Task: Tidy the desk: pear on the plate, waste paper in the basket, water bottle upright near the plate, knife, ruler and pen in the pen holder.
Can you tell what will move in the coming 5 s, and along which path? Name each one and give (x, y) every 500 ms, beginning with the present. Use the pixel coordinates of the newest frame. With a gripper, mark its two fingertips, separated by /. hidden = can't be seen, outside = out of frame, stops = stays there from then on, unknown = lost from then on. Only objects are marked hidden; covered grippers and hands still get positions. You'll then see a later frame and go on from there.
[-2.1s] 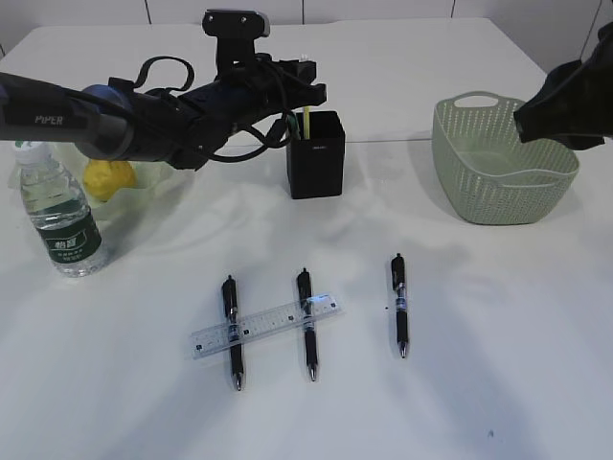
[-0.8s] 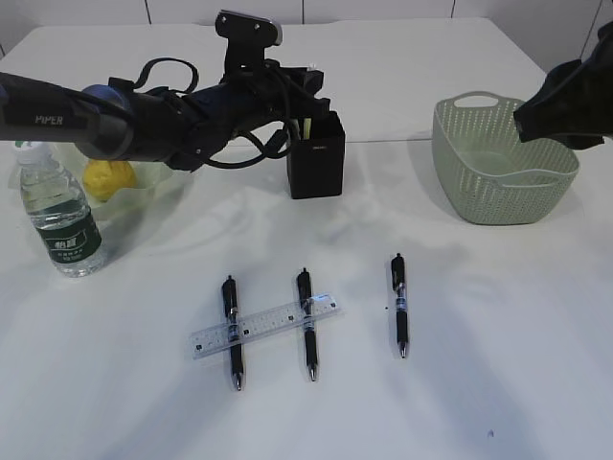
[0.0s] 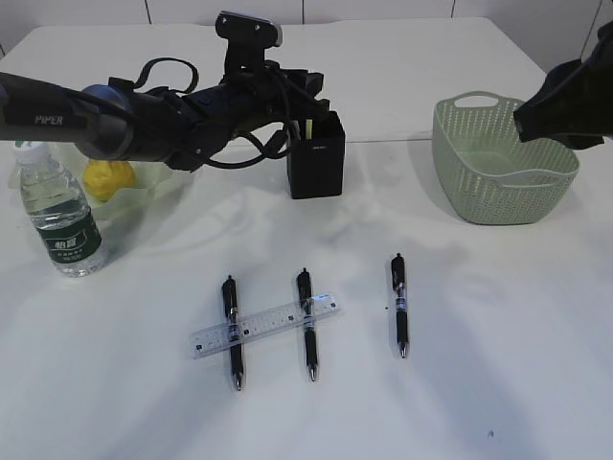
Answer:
yellow utility knife: (309, 115) (306, 144) stops
robot's left gripper: (311, 74)/(321, 76) (306, 73)/(326, 77) (281, 44)/(302, 48) (248, 30)/(271, 35) (214, 31)/(238, 39) (210, 67)/(232, 80) (202, 97)/(222, 107) (132, 121)/(155, 126) (118, 140)/(143, 144) (83, 103)/(124, 108) (59, 79)/(114, 82)
robot's right gripper: (524, 127)/(550, 117) (525, 128)/(551, 118) (525, 129)/(551, 119) (526, 130)/(552, 121) (526, 131)/(552, 121) (526, 131)/(552, 121) (532, 144)/(558, 133) (533, 191)/(555, 176) (524, 238)/(542, 220) (496, 298)/(508, 274) (470, 285)/(476, 259)

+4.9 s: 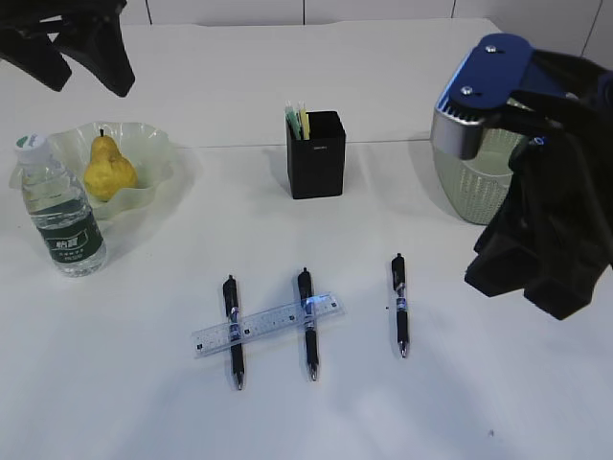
robot's left gripper: (62, 81)/(116, 85) (38, 66)/(94, 67) outside outside outside outside outside outside stops
robot's right gripper: (480, 291)/(487, 264) (432, 272)/(438, 250) (391, 270)/(394, 249) (387, 273)/(389, 252) (377, 284)/(379, 263) (372, 278)/(375, 257) (365, 296)/(368, 277) (350, 285)/(350, 267) (294, 324)/(290, 304) (282, 330)/(279, 308) (270, 333)/(265, 292)

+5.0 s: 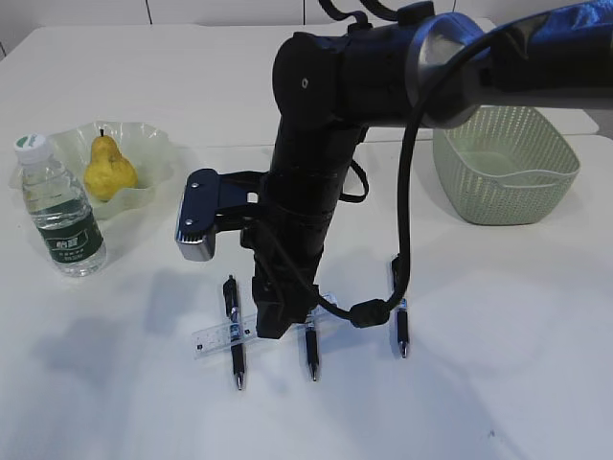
robot's right gripper: (268, 334)/(265, 292) (281, 326)/(267, 284) (276, 328)/(262, 289) (261, 325)/(253, 285) (263, 325)/(255, 284) (280, 334)/(269, 294) (267, 324)/(258, 285) (270, 339)/(261, 301) (273, 349)/(263, 312) stops

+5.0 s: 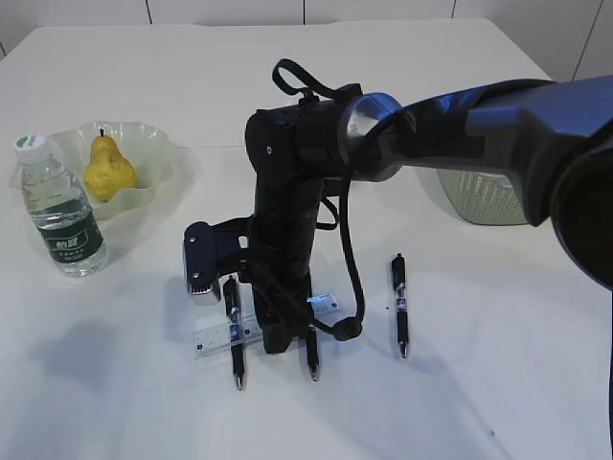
clear plastic ruler: (266, 326) (266, 326) (267, 327) (267, 327) (248, 303) (213, 251) (180, 185) (194, 133) (237, 94) (279, 56) (297, 27)
robot's right gripper: (274, 349)/(264, 312) (272, 344)/(264, 314) (272, 342)/(265, 317) (271, 340)/(265, 318) (249, 319)/(249, 297) (208, 268)/(216, 248) (171, 196)/(186, 178) (175, 130)/(196, 119) (217, 85)/(240, 80) (265, 49)/(287, 44) (287, 23)/(309, 18)

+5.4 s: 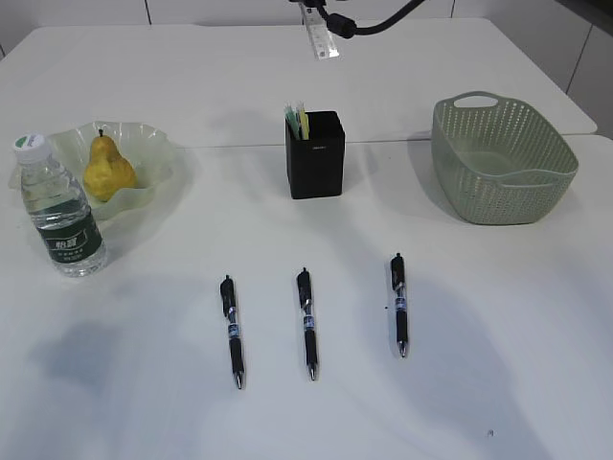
clear plastic ruler: (310, 4) (324, 28) (334, 46) (329, 34) (322, 44) (318, 63) (315, 80) (316, 80) (318, 87) (322, 123) (323, 130)
robot's right gripper: outside (317, 23)/(338, 18) (327, 42)/(349, 37) (326, 27)/(348, 22) (317, 37)/(338, 31) (314, 62)/(334, 55) (312, 80)/(331, 74) (312, 80)/(331, 74) (313, 90)/(334, 85) (314, 89)/(339, 84) (331, 71)/(359, 66)

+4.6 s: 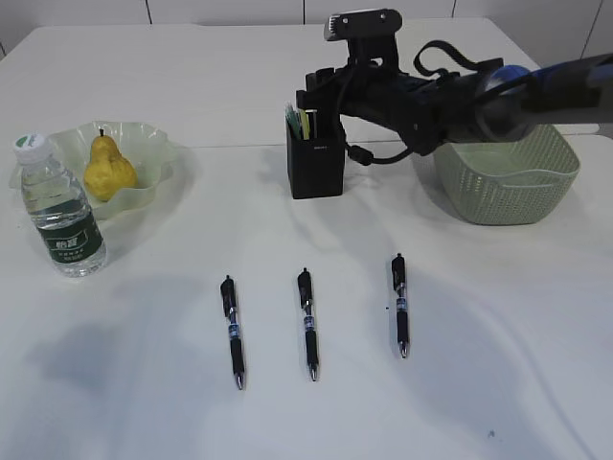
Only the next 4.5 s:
robot's right gripper: (315, 85)/(341, 80) (334, 69)/(362, 64) (370, 81)/(402, 76) (403, 146)/(438, 143) (403, 170)/(441, 172) (398, 209)/(434, 212) (403, 218)/(439, 220) (385, 253)/(419, 255) (391, 260)/(418, 261) (399, 259)/(425, 259)

